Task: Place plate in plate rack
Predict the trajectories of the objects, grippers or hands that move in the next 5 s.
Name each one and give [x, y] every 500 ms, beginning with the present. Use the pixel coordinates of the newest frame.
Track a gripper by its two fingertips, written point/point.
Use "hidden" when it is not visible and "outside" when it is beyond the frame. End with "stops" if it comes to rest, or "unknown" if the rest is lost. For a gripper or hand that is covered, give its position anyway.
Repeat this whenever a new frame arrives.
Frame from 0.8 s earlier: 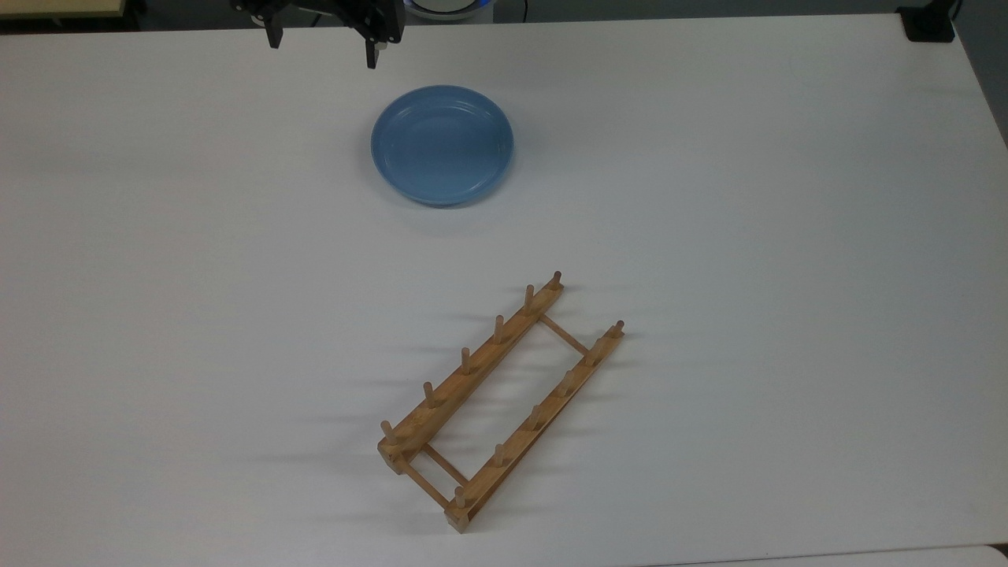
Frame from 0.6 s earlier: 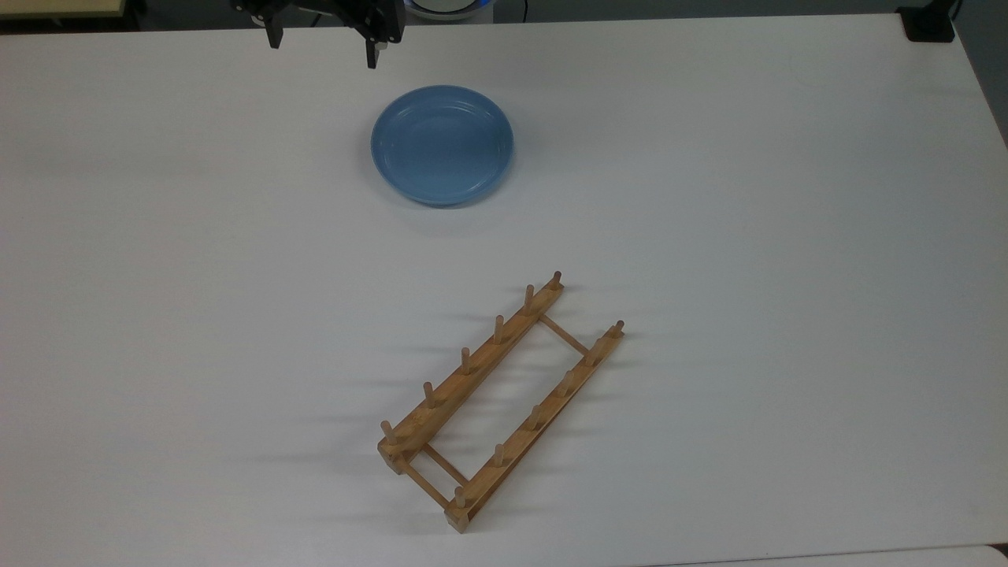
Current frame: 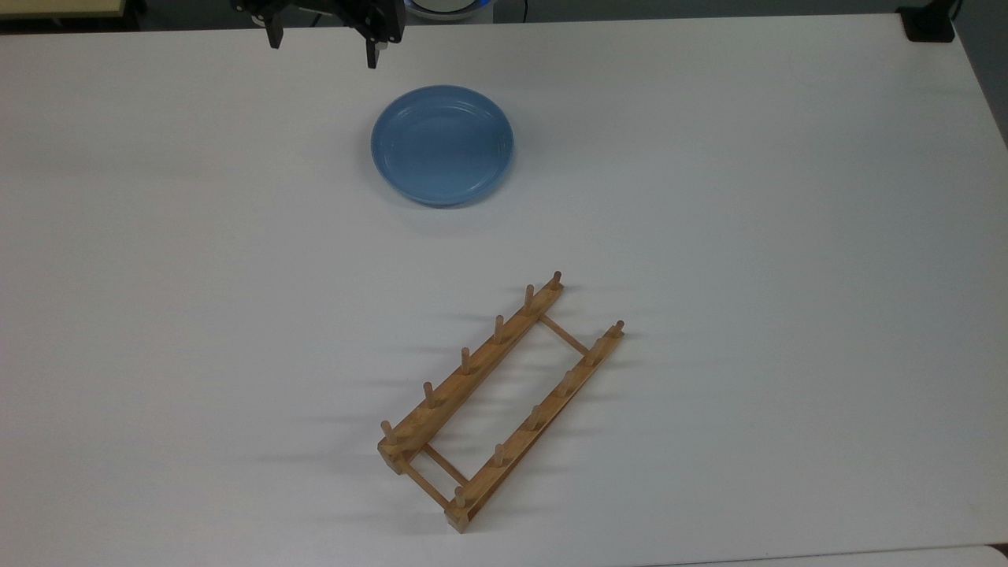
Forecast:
blue plate: [443, 145] [443, 145] [443, 145] [443, 145] [443, 146] [447, 151] [462, 162] [505, 198] [531, 274] [497, 322] [503, 349]
gripper: [282, 41]/[370, 60] [287, 50]/[377, 59] [318, 98]/[392, 78] [349, 150]/[397, 131] [375, 173]/[391, 166] [380, 173]/[383, 172] [374, 161]/[379, 160] [399, 167]/[404, 167] [440, 225]/[445, 226] [407, 259]/[412, 260] [413, 287]/[417, 289]

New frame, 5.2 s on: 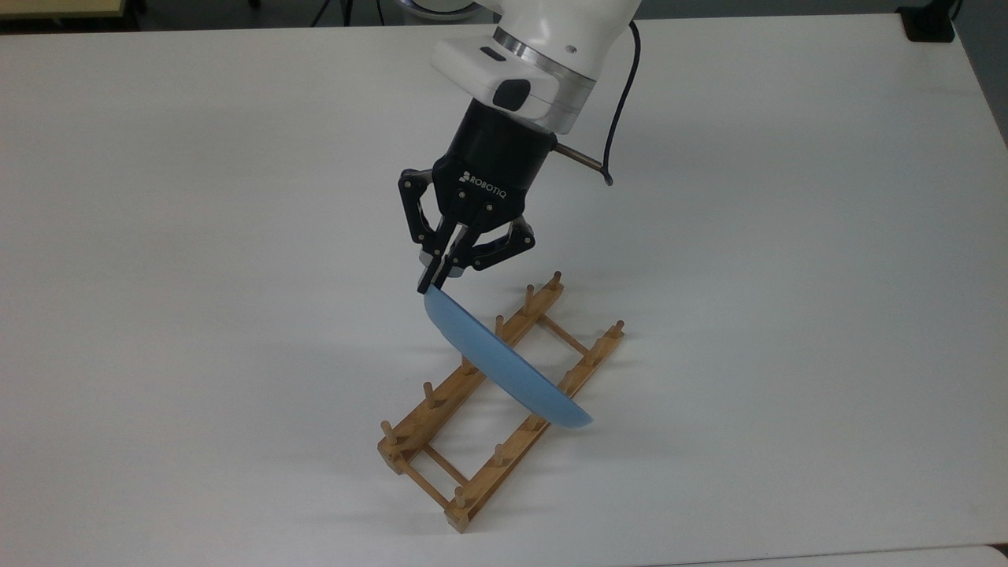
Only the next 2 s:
gripper: [422, 291]/[427, 293] [448, 296]/[452, 298] [437, 294]/[459, 304] [417, 268]/[498, 304] [426, 237]/[512, 276]

